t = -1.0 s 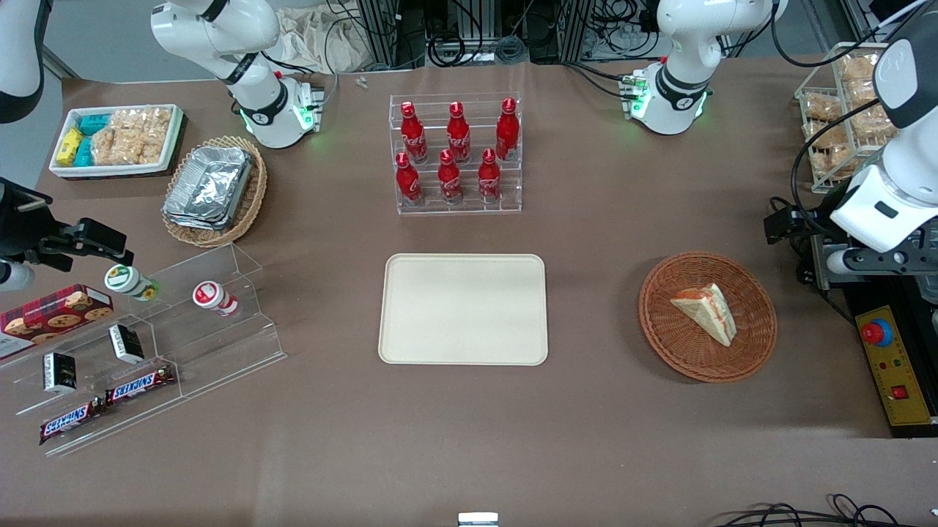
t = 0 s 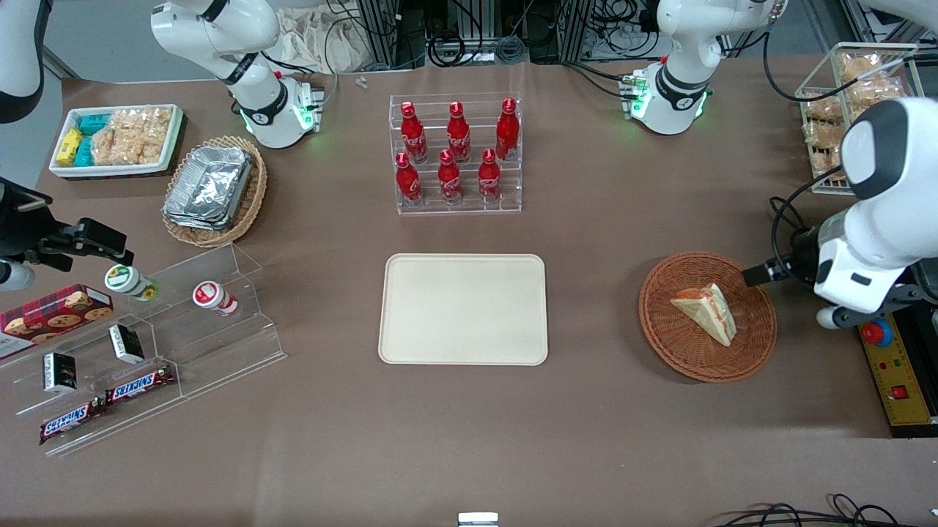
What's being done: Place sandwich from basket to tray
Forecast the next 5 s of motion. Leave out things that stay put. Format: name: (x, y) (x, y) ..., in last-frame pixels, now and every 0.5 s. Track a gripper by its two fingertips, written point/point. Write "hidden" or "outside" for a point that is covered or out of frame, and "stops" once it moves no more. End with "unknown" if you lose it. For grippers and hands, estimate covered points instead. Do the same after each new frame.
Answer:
triangular sandwich: (708, 312) (708, 312) (708, 312) (708, 312) (708, 312) (708, 312) (725, 300) (753, 281) (738, 266) (641, 260) (569, 279)
gripper: (750, 285)/(796, 268) (729, 317)/(762, 290) (719, 327)/(748, 299) (713, 333)/(742, 304) (704, 329)/(733, 301) (698, 322)/(723, 299) (701, 315)/(708, 308) (738, 300)/(744, 295) (769, 245)/(777, 242) (660, 228)/(668, 228) (548, 281)/(555, 281)

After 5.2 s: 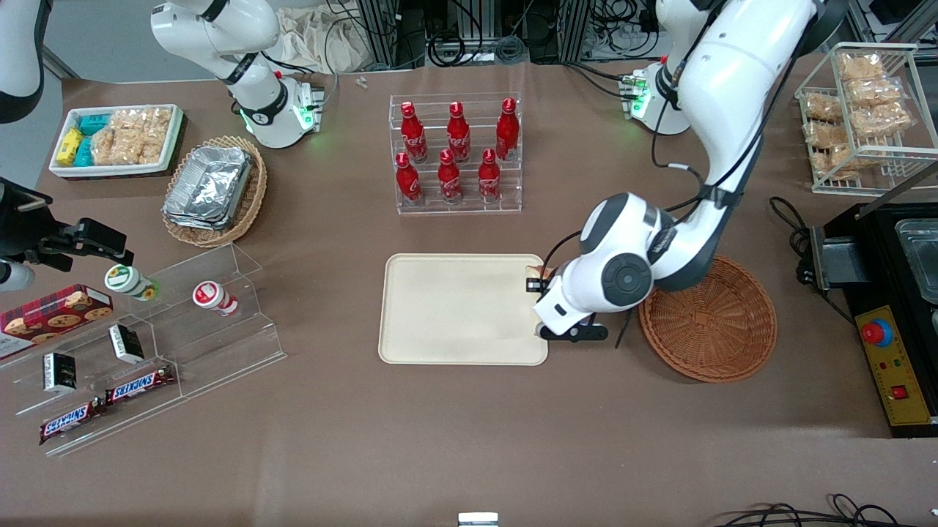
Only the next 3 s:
gripper: (542, 289)/(549, 289) (525, 292)/(531, 291) (523, 294)/(534, 294) (513, 296)/(550, 295) (519, 303)/(558, 300) (568, 286)/(614, 279) (633, 258)/(682, 244)

